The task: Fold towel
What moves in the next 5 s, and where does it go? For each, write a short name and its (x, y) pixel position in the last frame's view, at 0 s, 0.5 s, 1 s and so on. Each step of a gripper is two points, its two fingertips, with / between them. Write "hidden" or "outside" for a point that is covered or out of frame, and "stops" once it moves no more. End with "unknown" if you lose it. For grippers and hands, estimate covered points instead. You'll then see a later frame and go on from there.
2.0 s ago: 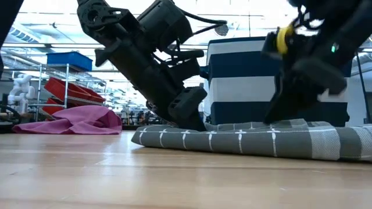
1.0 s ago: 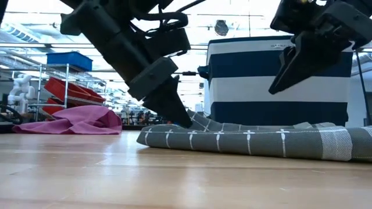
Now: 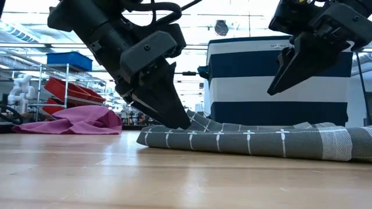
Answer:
grey checked towel: (260, 140) (260, 140) (260, 140) (260, 140) (255, 140) (212, 135) (184, 132) stops
robot's left gripper: (176, 127)/(186, 126) (181, 123)/(191, 122) (192, 116)/(205, 113) (193, 119)/(206, 115) (183, 138)/(194, 137) (157, 127)/(166, 136) (157, 99)/(167, 106) (152, 121)/(160, 128) (138, 119)/(146, 129) (150, 121)/(158, 128) (140, 131)/(146, 139)
robot's right gripper: (273, 99)/(267, 101) (275, 99)/(268, 101) (312, 114)/(296, 116) (317, 114)/(299, 117) (338, 150)/(311, 149) (242, 151)/(232, 148) (208, 123)/(204, 119) (209, 139)/(210, 133) (189, 130)/(193, 127) (211, 136)/(211, 132) (194, 147)/(197, 144)

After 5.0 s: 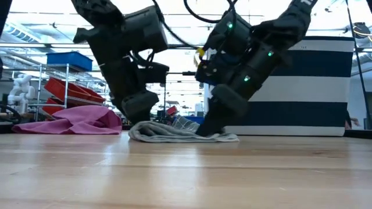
grey checked towel: (181, 132) (162, 131) stops
pink towel: (77, 122) (77, 122) (77, 122) (77, 122) (77, 122) (77, 122) (77, 122) (79, 122) (116, 88) (122, 74) (121, 74)
robot's left gripper: (140, 131)/(146, 139) (133, 127)/(140, 136) (132, 126)/(139, 136) (135, 104)/(143, 111) (105, 114)/(115, 120) (102, 132)/(114, 135) (105, 135)/(109, 136) (114, 117)/(114, 117) (141, 27)/(141, 27) outside outside
robot's right gripper: (194, 147)/(197, 144) (167, 137)/(173, 134) (173, 142)/(178, 138) (168, 117)/(172, 115) (184, 98)/(185, 97) (196, 103)/(195, 101) (197, 103)/(195, 101) (197, 102)/(195, 100) (181, 80)/(182, 80) (155, 61)/(159, 63) (121, 95)/(132, 93)

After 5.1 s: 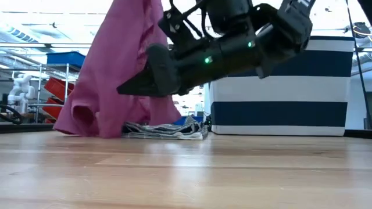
pink towel: (121, 74) (120, 69) (119, 69) (116, 69) (112, 69) (120, 71) (167, 65) (188, 57) (199, 69) (210, 87) (212, 115)
robot's left gripper: outside outside outside outside outside outside outside outside outside outside (91, 49)/(91, 49)
robot's right gripper: (120, 98)/(131, 97) (127, 114)/(139, 112) (140, 129)/(151, 123) (138, 131)/(148, 125) (131, 125)/(133, 124) (149, 77)/(149, 77) outside outside outside (316, 39)/(316, 39) (321, 107)/(321, 107)

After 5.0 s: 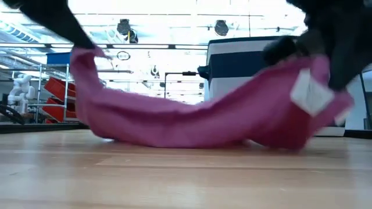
pink towel: (212, 115) (202, 128) (200, 130) (198, 130) (198, 131) (198, 131) (198, 121) (200, 82) (196, 59) (205, 35) hidden
robot's left gripper: (91, 49)/(91, 49) (26, 75)/(20, 75) outside outside outside outside outside outside outside outside outside
robot's right gripper: (321, 107)/(321, 107) (359, 160)/(359, 160) outside (361, 122)/(361, 122) (361, 122)/(361, 122) (363, 122)/(363, 122) outside (315, 44)/(315, 44) outside outside outside

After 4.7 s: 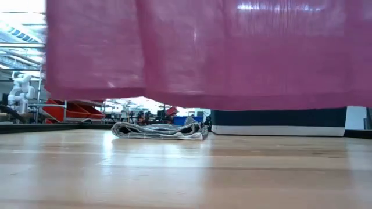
pink towel: (212, 26) hidden (233, 41) (219, 75) (205, 108) (192, 142) (193, 137) (192, 124) (192, 117) (188, 114) (187, 118)
robot's left gripper: outside outside outside (120, 29)/(120, 29) (117, 52)/(117, 52) (111, 71)/(111, 71) (103, 72)/(103, 72) (73, 48)/(73, 48) (53, 43)/(53, 43) (38, 38)/(38, 38) (28, 42)/(28, 42)
robot's right gripper: outside outside (311, 3)/(311, 3) (287, 52)/(287, 52) (279, 71)/(279, 71) (286, 93)/(286, 93) (294, 98)/(294, 98) (320, 72)/(320, 72) (358, 66)/(358, 66) outside outside

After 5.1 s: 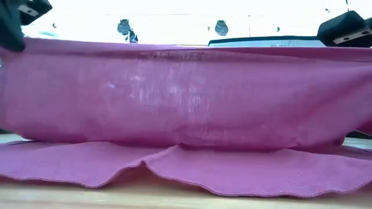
pink towel: (187, 119) (189, 123) (171, 146) (169, 154) (172, 155) (175, 157) (177, 158) (177, 158) (177, 158) (177, 158) (180, 155)
robot's left gripper: (19, 51)/(19, 51) outside outside outside outside (44, 76)/(30, 77) outside outside outside (5, 142)/outside outside
robot's right gripper: outside outside outside outside outside/(362, 96) (369, 82)/(328, 88) (269, 62)/(249, 67) (220, 71)/(207, 77) (262, 133)/(242, 138) (311, 114)/(273, 127) outside

